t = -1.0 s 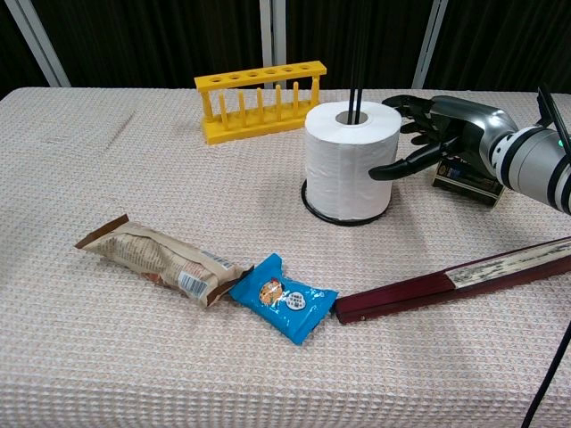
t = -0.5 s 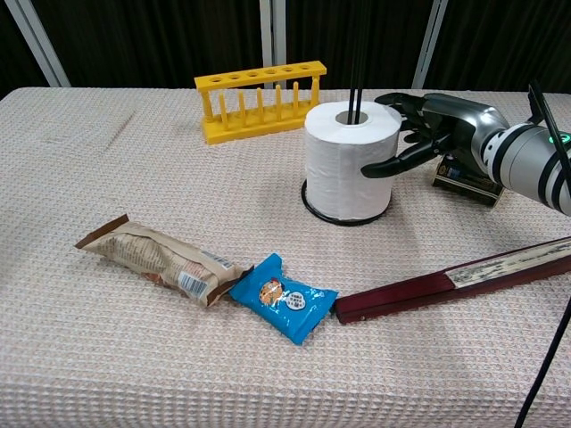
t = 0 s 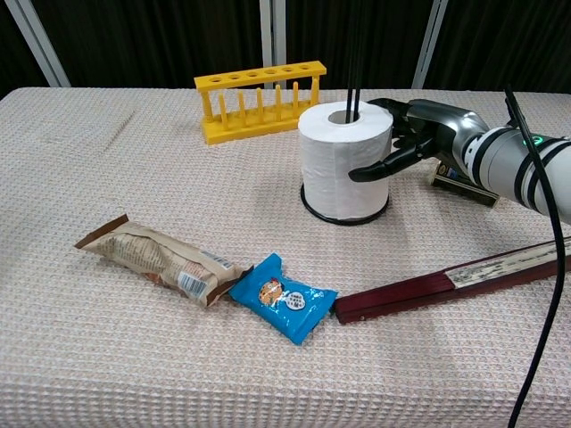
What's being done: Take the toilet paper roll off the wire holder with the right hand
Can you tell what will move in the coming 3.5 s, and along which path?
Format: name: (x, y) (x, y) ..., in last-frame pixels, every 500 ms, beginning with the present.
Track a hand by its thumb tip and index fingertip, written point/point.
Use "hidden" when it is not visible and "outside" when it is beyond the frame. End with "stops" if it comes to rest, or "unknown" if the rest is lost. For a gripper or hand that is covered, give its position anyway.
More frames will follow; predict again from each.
white toilet paper roll: (345, 160) (343, 134) (342, 26) hidden (566, 46) (524, 82) (500, 112) (501, 119)
black wire holder: (348, 142) (345, 143) (337, 137) stops
right robot hand: (350, 176)/(362, 105) (348, 137)/(361, 79) (361, 5)/(375, 0) outside outside (514, 94)/(532, 50) (502, 111)/(521, 65) outside

